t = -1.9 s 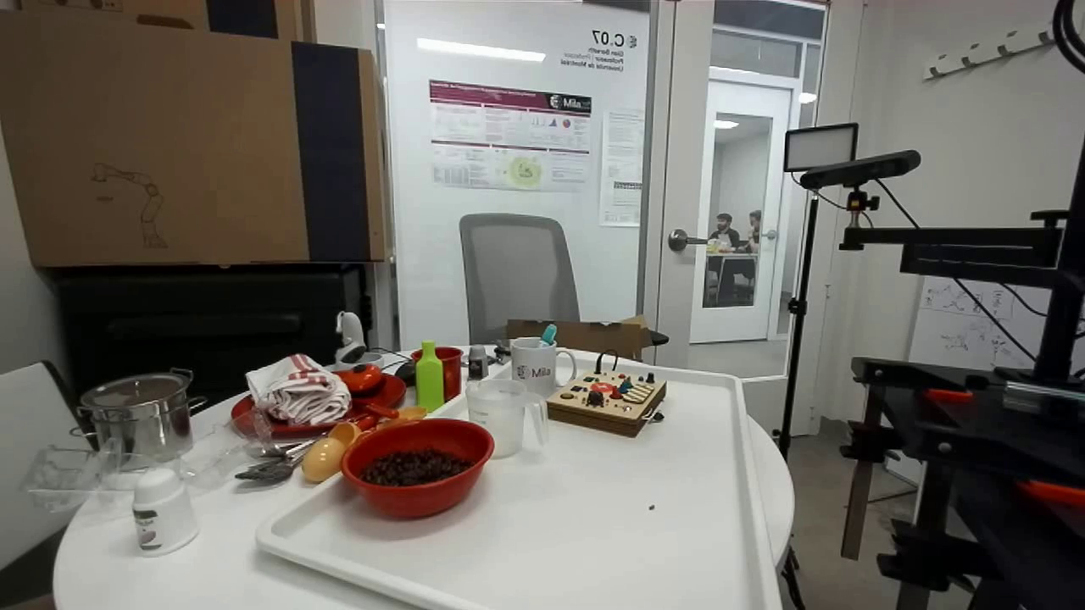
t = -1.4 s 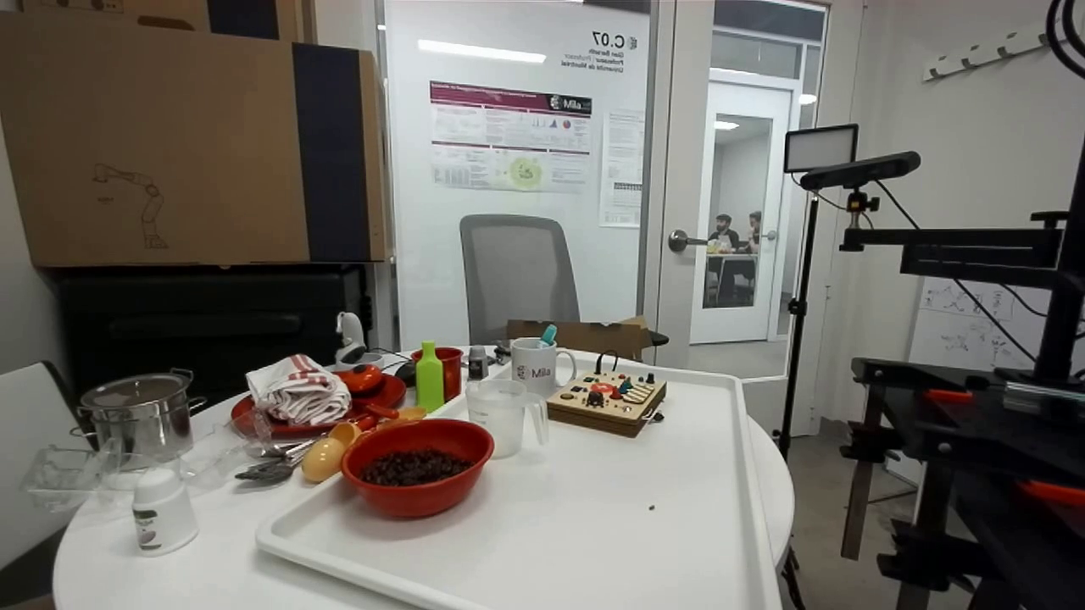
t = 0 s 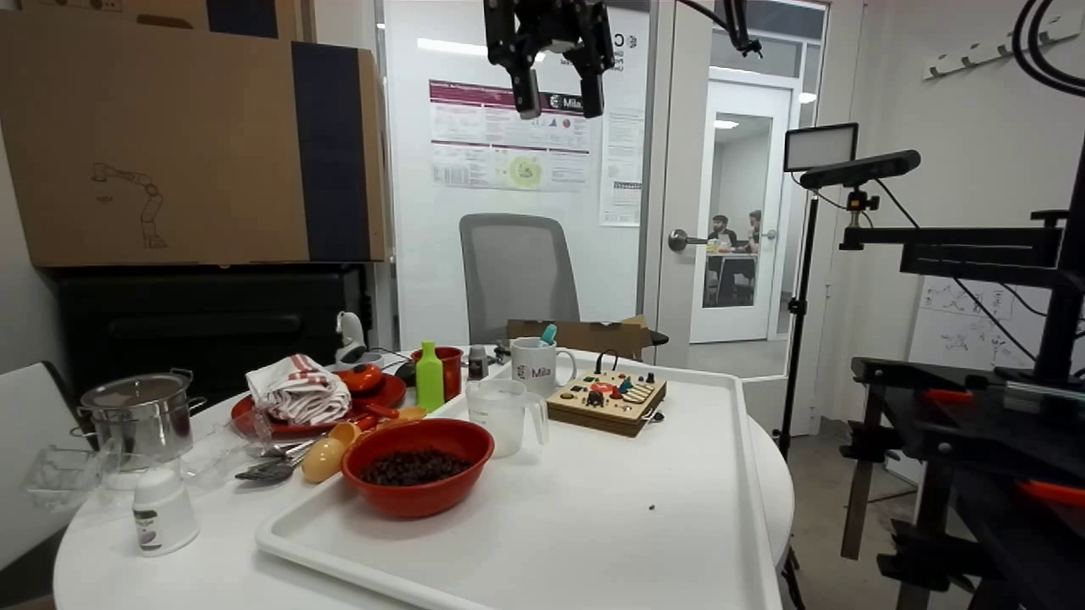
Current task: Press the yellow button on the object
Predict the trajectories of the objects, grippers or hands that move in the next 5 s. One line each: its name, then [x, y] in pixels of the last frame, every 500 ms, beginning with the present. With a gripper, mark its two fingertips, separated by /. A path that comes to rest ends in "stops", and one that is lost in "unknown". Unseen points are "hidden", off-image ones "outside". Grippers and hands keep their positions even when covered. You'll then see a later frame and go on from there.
gripper: [590, 118]/[531, 121] [598, 155]/[554, 161] [639, 213]/[601, 228] [640, 218]/[601, 235] [635, 243]/[604, 253] [640, 291]/[617, 298] [628, 294]/[606, 302] [614, 309]/[593, 316] [604, 330]/[594, 335] [595, 344]/[593, 345] [593, 361]/[590, 362]

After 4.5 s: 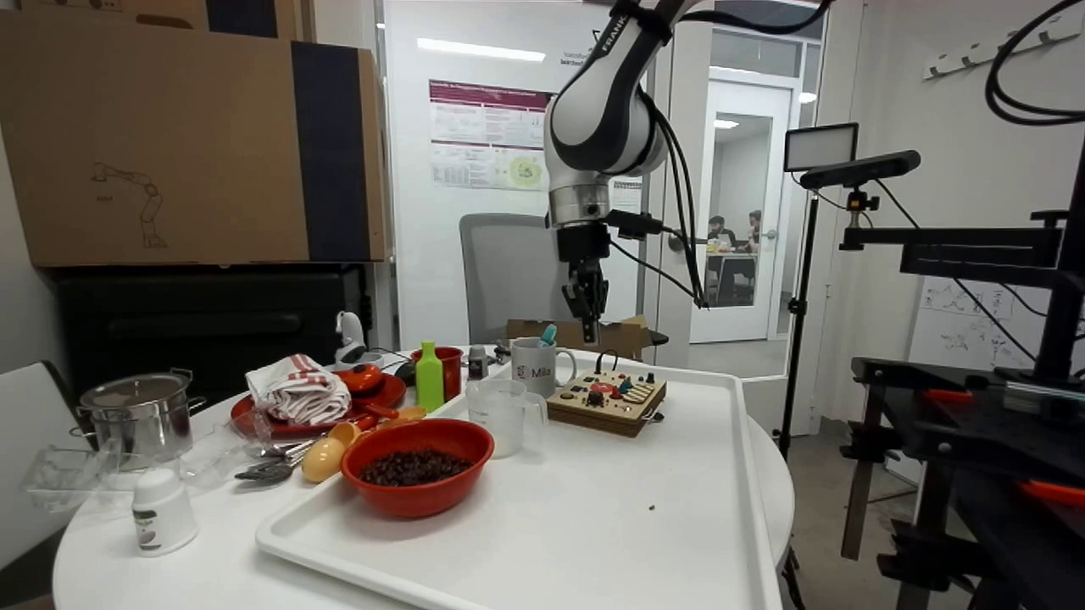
gripper: [595, 345]/[593, 346] [592, 361]/[590, 362] [591, 363]/[589, 364] [585, 371]/[583, 372] [576, 376]/[574, 377] [573, 383]/[570, 385] [571, 385]/[569, 387] [573, 388]/[570, 390] stops

